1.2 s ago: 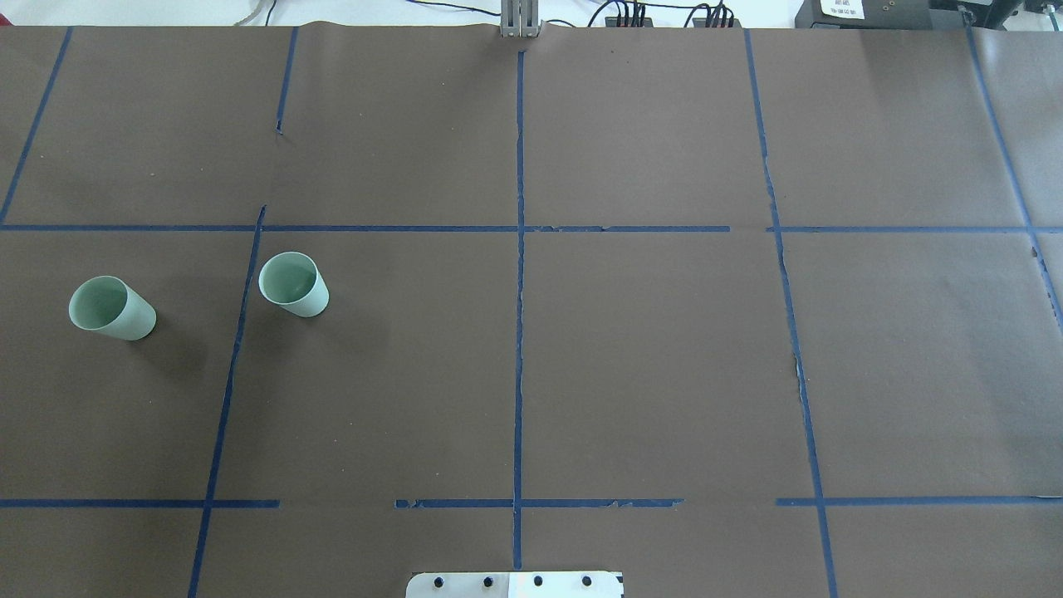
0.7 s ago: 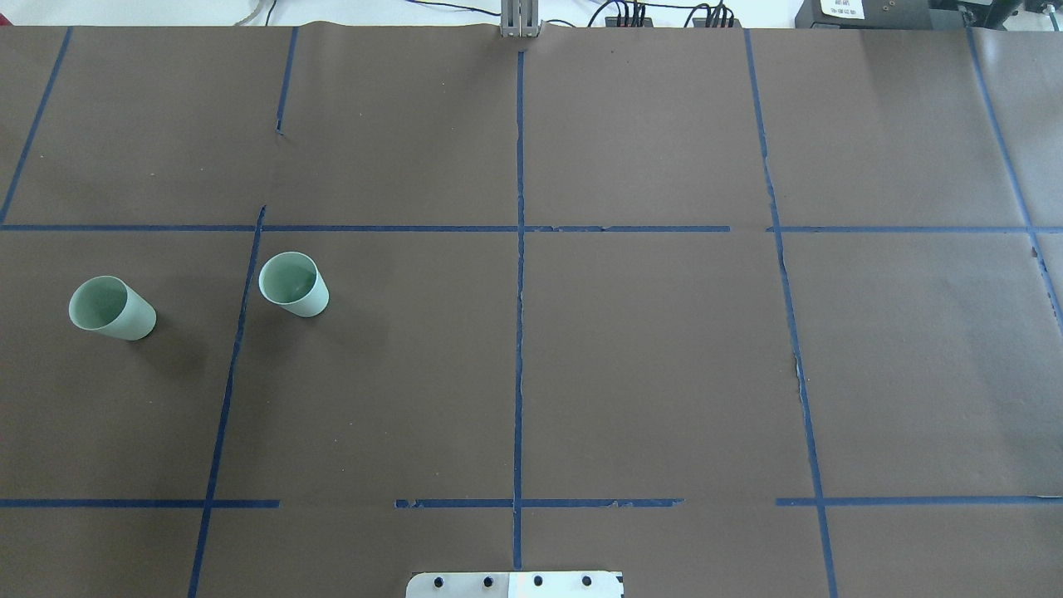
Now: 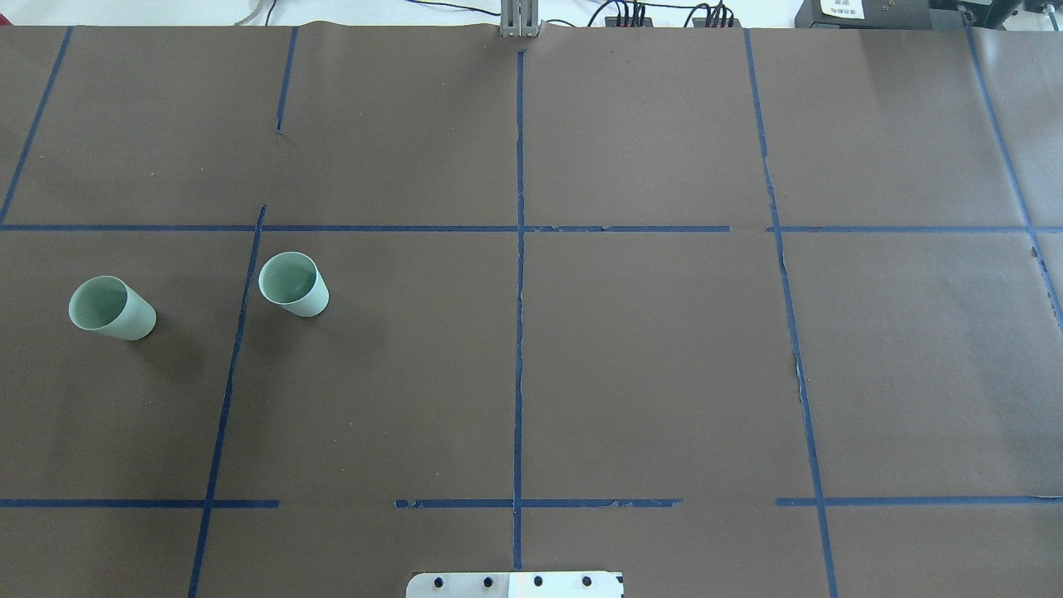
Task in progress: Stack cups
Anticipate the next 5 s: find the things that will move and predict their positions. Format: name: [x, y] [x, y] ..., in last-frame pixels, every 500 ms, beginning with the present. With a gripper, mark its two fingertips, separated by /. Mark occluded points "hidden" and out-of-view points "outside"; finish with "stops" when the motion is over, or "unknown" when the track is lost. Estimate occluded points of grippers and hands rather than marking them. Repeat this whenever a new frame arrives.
pale green cup: [111, 309] [111, 309] [111, 309] [111, 309] [113, 310] [139, 290] [221, 229] [253, 221] [262, 235] [271, 249] [281, 264]
robot's left gripper: outside outside/[27, 261] [19, 303]/[83, 284] [44, 325]/[107, 308] [74, 326]/[101, 319] [111, 308]/[113, 307] [201, 243]/[203, 242] [248, 258]/[250, 256] [253, 274]/[255, 272] stops

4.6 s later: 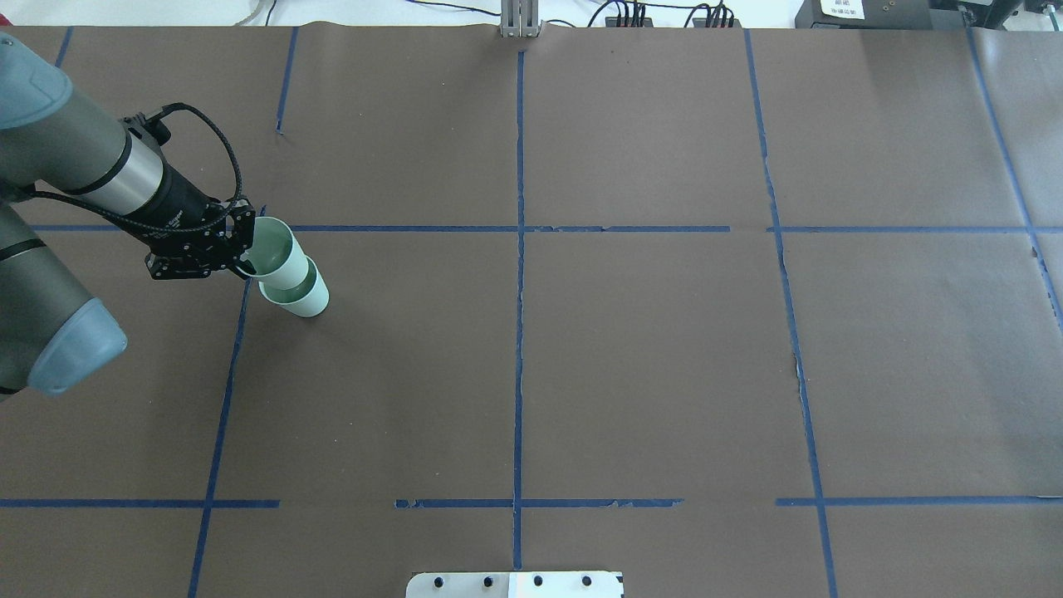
pale green cup: [274, 252] [283, 269] [289, 279] stops
robot's left gripper: [248, 274]/[250, 272] [243, 277]/[255, 270] [231, 275]/[254, 261] [73, 246]/[100, 238] outside outside outside outside outside outside outside

